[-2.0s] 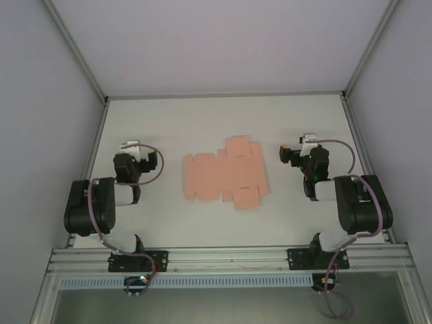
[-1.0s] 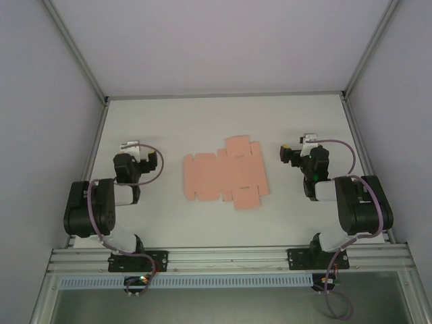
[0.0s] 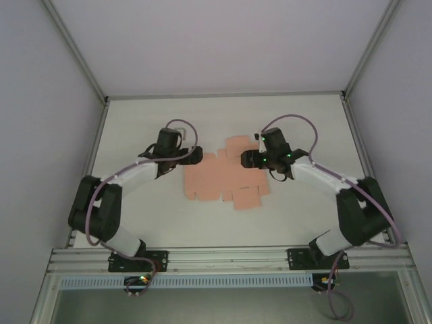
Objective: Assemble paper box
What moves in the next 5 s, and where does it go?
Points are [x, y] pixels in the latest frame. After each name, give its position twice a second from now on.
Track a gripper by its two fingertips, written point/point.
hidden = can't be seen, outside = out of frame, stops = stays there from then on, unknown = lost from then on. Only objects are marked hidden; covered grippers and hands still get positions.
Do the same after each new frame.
salmon cardboard box blank: [227, 173] [227, 172] [227, 171] [226, 165] [224, 160] [227, 152] [231, 143] [233, 136] [231, 135] [226, 132] [224, 134]
robot's left gripper: [177, 150]/[199, 150] [180, 163]/[200, 159] [197, 167]/[203, 164] [203, 154]/[204, 154] [199, 148]/[200, 148] [200, 144]/[200, 144] [205, 135]/[205, 135] [205, 128]/[205, 127] [202, 126]/[202, 126] [195, 127]/[196, 127] [192, 129]/[193, 129]
robot's right gripper: [243, 158]/[258, 157] [244, 168]/[256, 168] [243, 166]/[254, 167] [238, 166]/[254, 167] [247, 135]/[268, 138] [260, 155]/[278, 159] [250, 151]/[263, 153] [247, 143]/[253, 144] [247, 141]/[251, 141] [256, 143]/[261, 143] [262, 142]/[264, 142]

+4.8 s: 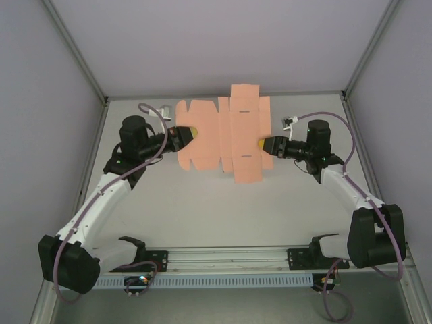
salmon cardboard box blank: [226, 134] [221, 136] [224, 164] [219, 178] [212, 182] [213, 183] stops
robot's left gripper: [195, 129]/[195, 129] [191, 131]/[192, 131] [155, 159]/[174, 148] [167, 146]/[187, 139] [193, 130]/[209, 124] [202, 131]/[215, 127] [186, 126]/[203, 125] [191, 142]/[204, 138] [193, 139]/[205, 136] [204, 136]/[211, 136] [215, 144]/[222, 143]
robot's right gripper: [259, 142]/[262, 142] [262, 144]/[262, 144] [254, 161]/[254, 161] [243, 153]/[243, 153] [232, 153]/[232, 153] [234, 153]/[234, 153] [238, 155]/[238, 155] [236, 156]/[236, 156] stops

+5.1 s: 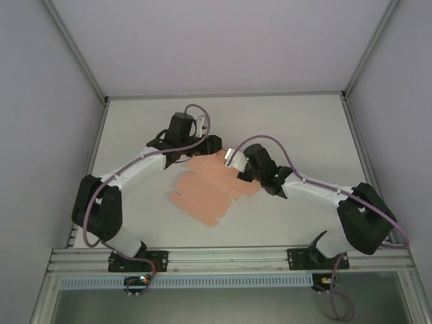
salmon cardboard box blank: [214, 184] [214, 180] [214, 177] [217, 174] [217, 175] [217, 180] [215, 180] [216, 176] [216, 176] [220, 182] [225, 182]
robot's left gripper: [216, 143]/[223, 142] [196, 150]/[210, 146] [158, 168]/[174, 158] [174, 166]/[191, 160] [183, 164]/[199, 161] [174, 158]/[185, 158] [187, 161]/[193, 161] [191, 156]/[194, 157] [191, 158]/[192, 158] [198, 167]/[198, 167] [211, 167]/[211, 167]
robot's right gripper: [237, 159]/[237, 159] [238, 156]/[238, 156] [240, 153]/[240, 153] [241, 152]/[241, 152] [242, 152]/[242, 152] [241, 156]/[241, 156] [241, 158]/[241, 158] [243, 156]/[243, 156] stops

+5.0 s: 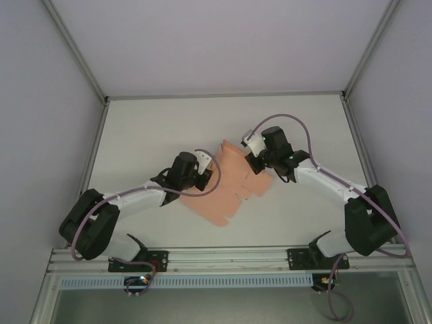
salmon cardboard box blank: [225, 182] [217, 181] [228, 187] [225, 186] [222, 184] [220, 184] [222, 189] [225, 192] [229, 193] [225, 191] [222, 186]
robot's left gripper: [210, 167]/[210, 167] [189, 166]/[189, 166] [211, 176]/[211, 176] [211, 176]/[216, 179] [211, 161]/[223, 166] [208, 155]/[224, 159] [190, 156]/[206, 158] [202, 162]/[202, 162] [206, 163]/[206, 163] [202, 159]/[202, 159] [190, 148]/[195, 149]
robot's right gripper: [246, 155]/[246, 155] [243, 154]/[243, 154] [247, 159]/[247, 159] [247, 160]/[247, 160] [244, 167]/[244, 167] [243, 162]/[243, 162] [240, 161]/[240, 161] [240, 168]/[242, 163] [245, 164]/[245, 162] [242, 158]/[242, 158] [246, 157]/[246, 157]

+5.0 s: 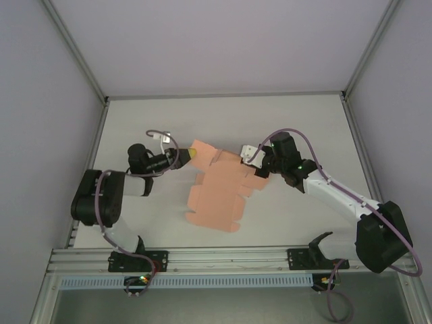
salmon cardboard box blank: [222, 186] [226, 177] [227, 176] [226, 178] [226, 178] [226, 179] [227, 181] stops
robot's left gripper: [191, 148]/[196, 149] [182, 159]/[190, 161] [195, 163]/[210, 167] [198, 161]/[213, 166] [202, 165]/[206, 167] [216, 170]/[216, 170] [219, 168]/[228, 172] [201, 182]/[206, 184] [203, 192]/[203, 192] [205, 190]/[205, 190] [201, 192]/[201, 192]
robot's right gripper: [245, 158]/[245, 158] [252, 151]/[252, 151] [248, 154]/[248, 154] [250, 154]/[250, 154] [250, 155]/[250, 155] [247, 157]/[247, 157] [247, 157]/[247, 157] [247, 155]/[247, 155] [242, 154]/[242, 154] [240, 160]/[240, 160] [239, 160]/[239, 160]

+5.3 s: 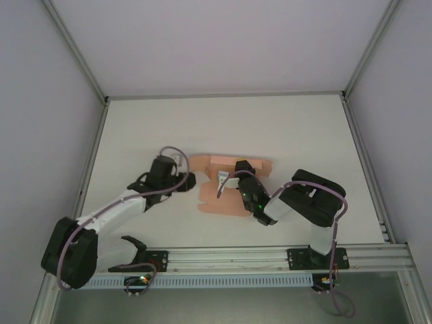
salmon cardboard box blank: [229, 183] [230, 183] [232, 184] [233, 184] [232, 184] [232, 183] [228, 181] [224, 178] [224, 176] [222, 177] [220, 178]
robot's left gripper: [183, 176]/[193, 175] [172, 153]/[183, 149] [201, 164]/[206, 165] [205, 172]/[212, 175] [208, 164]/[216, 168] [215, 161]/[216, 162] [215, 157]/[215, 158] [204, 155]/[204, 155] [214, 156]/[214, 156] stops
robot's right gripper: [239, 160]/[239, 160] [237, 159]/[237, 159] [238, 159]/[238, 159] [239, 159]/[239, 159] [238, 160]/[238, 160] [241, 159]/[241, 159] [244, 168]/[249, 154] [254, 169]/[273, 149] [242, 165]/[253, 153] [243, 164]/[243, 163] [239, 167]/[239, 166]

